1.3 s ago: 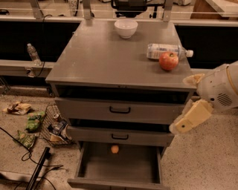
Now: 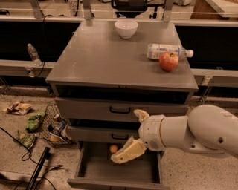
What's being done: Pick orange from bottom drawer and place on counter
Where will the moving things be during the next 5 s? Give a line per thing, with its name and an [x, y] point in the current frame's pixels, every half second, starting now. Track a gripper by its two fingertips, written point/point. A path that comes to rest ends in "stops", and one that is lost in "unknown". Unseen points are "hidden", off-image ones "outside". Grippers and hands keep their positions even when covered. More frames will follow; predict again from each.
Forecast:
robot gripper with cream fingers: [113, 159]/[135, 111] [119, 161]/[140, 116] [136, 166]/[154, 125] [141, 168]/[153, 131] [140, 169]/[151, 134] [137, 168]/[150, 135] [132, 169]/[145, 138] [126, 170]/[140, 141] [123, 171]/[136, 144] [119, 172]/[132, 146] [116, 173]/[130, 148]

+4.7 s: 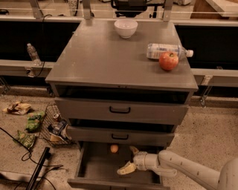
robot gripper with cream fingers: [118, 172]/[131, 147] [116, 174]/[130, 149] [113, 175]/[128, 150] [112, 171]/[128, 148] [111, 166]/[127, 144] [110, 162]/[126, 141] [109, 159]/[125, 140] [108, 158]/[123, 138] [107, 158]/[120, 140] [108, 154]/[116, 144] [108, 153]/[115, 145]

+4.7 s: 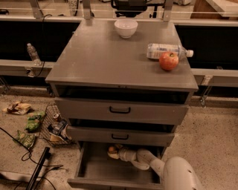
orange: [112, 150] [112, 150] [113, 150] [117, 157] [127, 164] [129, 162] [135, 161] [139, 158] [142, 155] [145, 152] [155, 141]
robot gripper with cream fingers: [108, 153]/[115, 145] [108, 153]/[115, 145] [109, 153]/[115, 145] [112, 160]/[119, 152] [121, 167]/[128, 158] [123, 165]/[131, 157] [129, 163]/[136, 155] [132, 160]/[140, 151] [135, 157]/[144, 147] [137, 155]/[147, 144] [147, 144]/[157, 133]

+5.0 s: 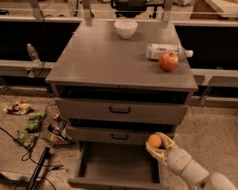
orange: [155, 141] [160, 130] [161, 122] [159, 115] [150, 95] [141, 75] [131, 61] [127, 60] [125, 62] [126, 63] [127, 63]
robot gripper with cream fingers: [147, 144]/[157, 133] [152, 133]/[161, 122] [153, 126]/[161, 114] [151, 121]/[158, 107] [143, 102]/[148, 88] [135, 82]/[138, 68] [125, 68]/[128, 55] [121, 67]/[124, 55] [119, 68]/[123, 57] [122, 76]/[127, 53] [123, 78]/[131, 47]

